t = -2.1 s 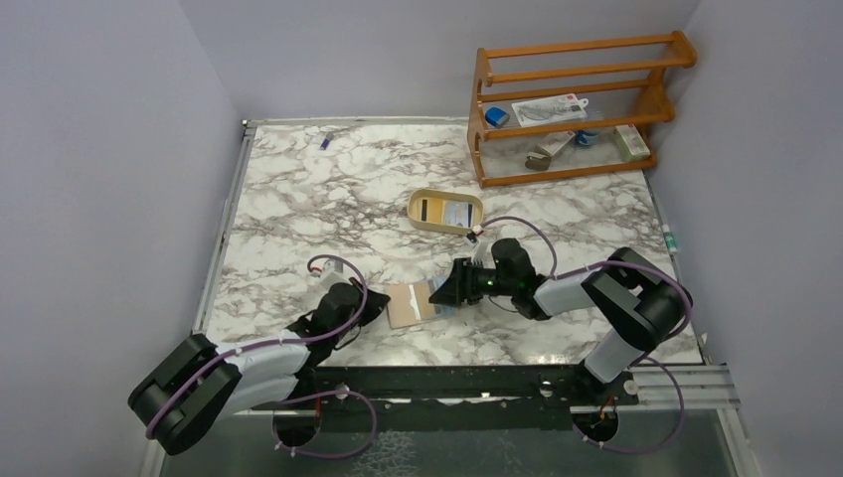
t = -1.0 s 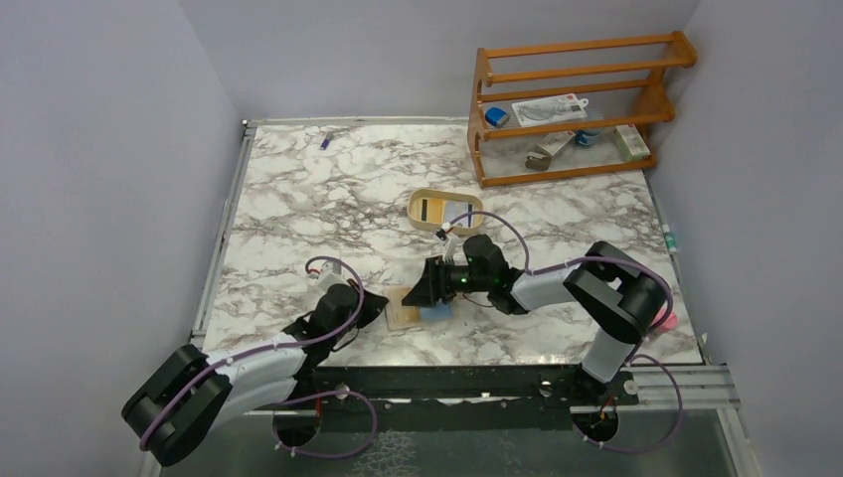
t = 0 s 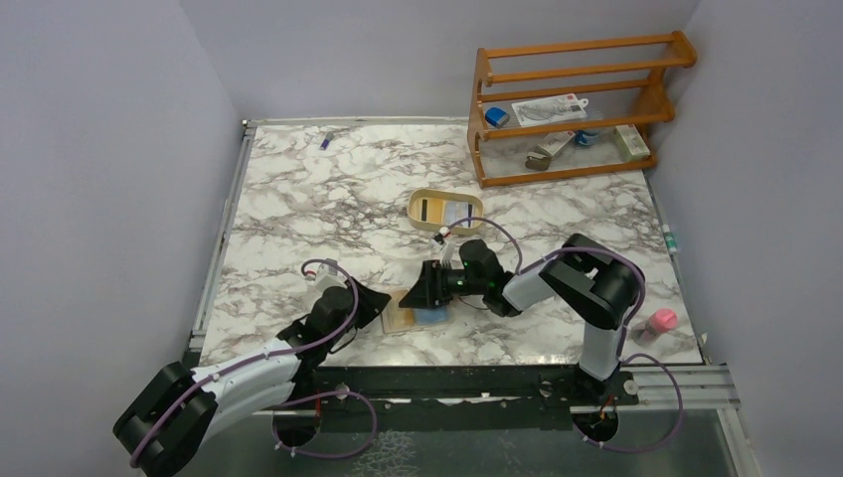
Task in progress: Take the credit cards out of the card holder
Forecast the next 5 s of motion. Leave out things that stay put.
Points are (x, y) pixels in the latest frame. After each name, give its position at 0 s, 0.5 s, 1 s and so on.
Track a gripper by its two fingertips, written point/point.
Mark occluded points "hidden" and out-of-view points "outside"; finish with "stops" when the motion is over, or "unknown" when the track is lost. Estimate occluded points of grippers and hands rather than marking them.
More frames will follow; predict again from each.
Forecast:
right gripper: (399, 303)/(403, 307) (395, 302)/(399, 304) (394, 299)/(399, 303) (402, 299)/(407, 304) (395, 297)/(407, 304) (391, 295)/(410, 303) (391, 295)/(408, 304) (388, 297)/(407, 307) (382, 300)/(406, 310) (394, 311)/(410, 319) (399, 313)/(411, 321)

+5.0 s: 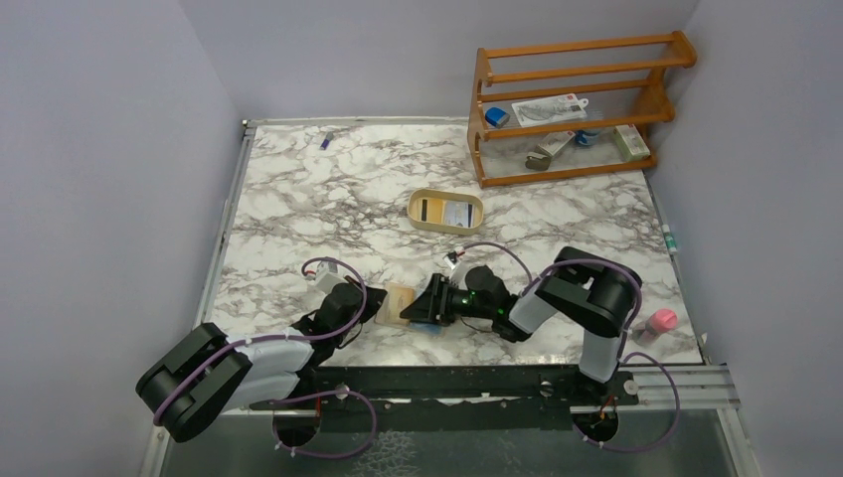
right gripper: (399, 314)/(411, 321) (396, 312)/(410, 319) (391, 305)/(410, 315) (387, 301)/(409, 312) (382, 296)/(407, 308) (388, 299)/(410, 309) (396, 296)/(414, 305) (399, 300)/(416, 310) (387, 294)/(408, 304) (381, 291)/(407, 304) (374, 286)/(404, 298)

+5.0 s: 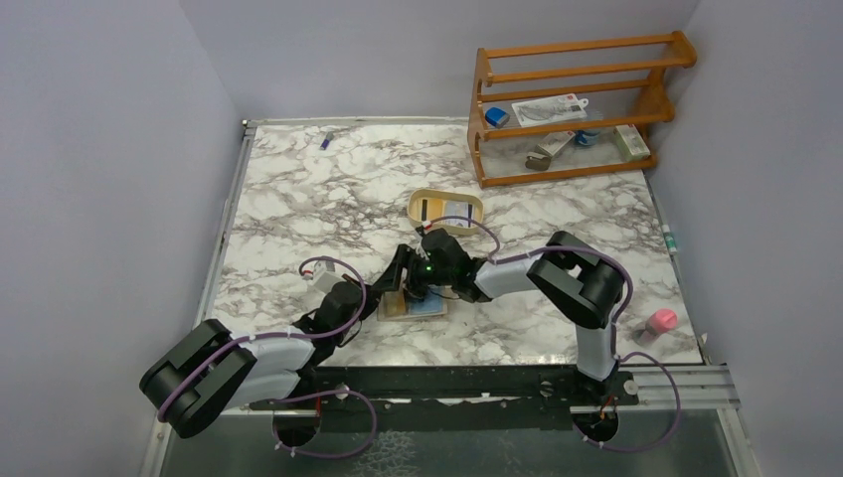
orange credit card: (395, 299) (398, 295) (414, 299) (420, 298) (434, 282) (435, 227) (436, 203) (438, 207) (431, 202) stops
right gripper: (374, 286)/(404, 298) (373, 283)/(408, 293) (389, 290)/(420, 294) (410, 299)/(420, 302) (428, 287)/(433, 291) (428, 231)/(432, 235) (429, 207)/(434, 210) (433, 211)/(438, 213) (424, 205)/(431, 207) (424, 205)/(435, 208) (428, 197)/(442, 201)

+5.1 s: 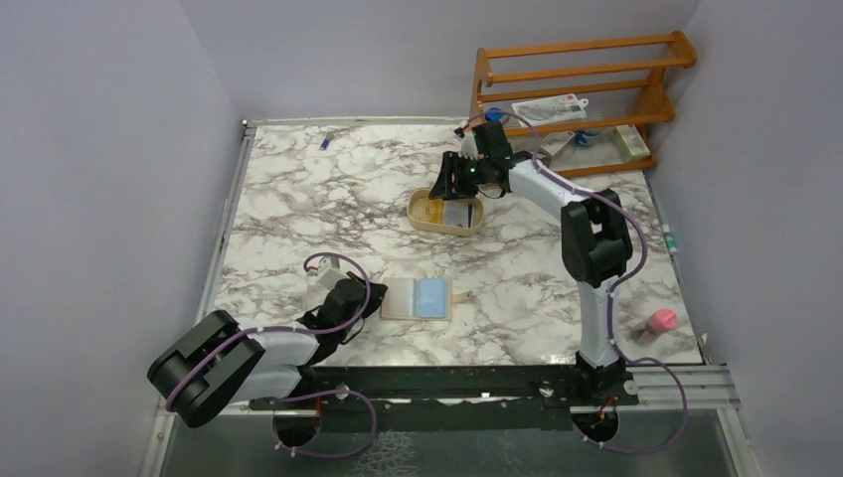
tan card holder with blue sleeves: (416, 299) (413, 305) (410, 306) (410, 306) (410, 306) (410, 306) (411, 303) (413, 299) (414, 293) (421, 289) (436, 291)
left gripper: (389, 285)/(387, 290) (384, 290)/(383, 296) (394, 282)/(389, 291) (392, 231)/(401, 260) (386, 206)/(401, 243) (379, 235)/(396, 271) (381, 257)/(393, 285) (387, 268)/(392, 284) (392, 275)/(391, 281) (406, 272)/(404, 278) (432, 274)/(427, 279)
right gripper: (429, 195)/(444, 199) (441, 196)/(466, 204) (454, 217)/(482, 228) (464, 239)/(492, 251) (468, 249)/(494, 261) (462, 281)/(486, 289) (456, 299)/(479, 305) (451, 302)/(475, 308) (447, 302)/(472, 310) (454, 301)/(479, 311) (462, 306)/(487, 319)

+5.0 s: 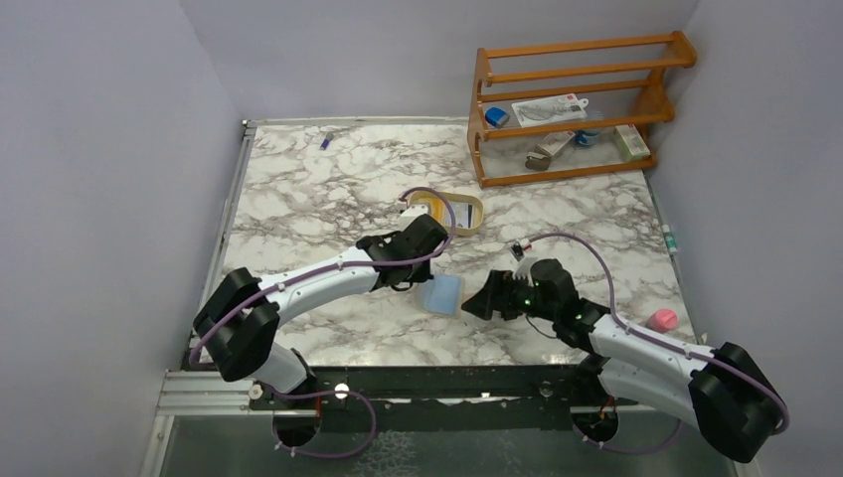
left gripper: (432, 274)/(427, 279) (433, 274)/(428, 278) (432, 274)/(427, 277) (439, 277)/(433, 279) (454, 286)/(448, 286) (467, 291)/(458, 291) (477, 291)/(462, 294) (476, 289)/(459, 294) (463, 259)/(457, 276) (435, 198)/(453, 239) (365, 203)/(390, 237)
right gripper: (462, 306)/(487, 319) (463, 312)/(489, 324) (464, 317)/(490, 329) (465, 321)/(492, 332) (466, 322)/(492, 334) (467, 324)/(493, 336) (469, 327)/(495, 339) (469, 327)/(495, 339) (468, 321)/(494, 333) (465, 307)/(491, 322) (479, 260)/(495, 281)

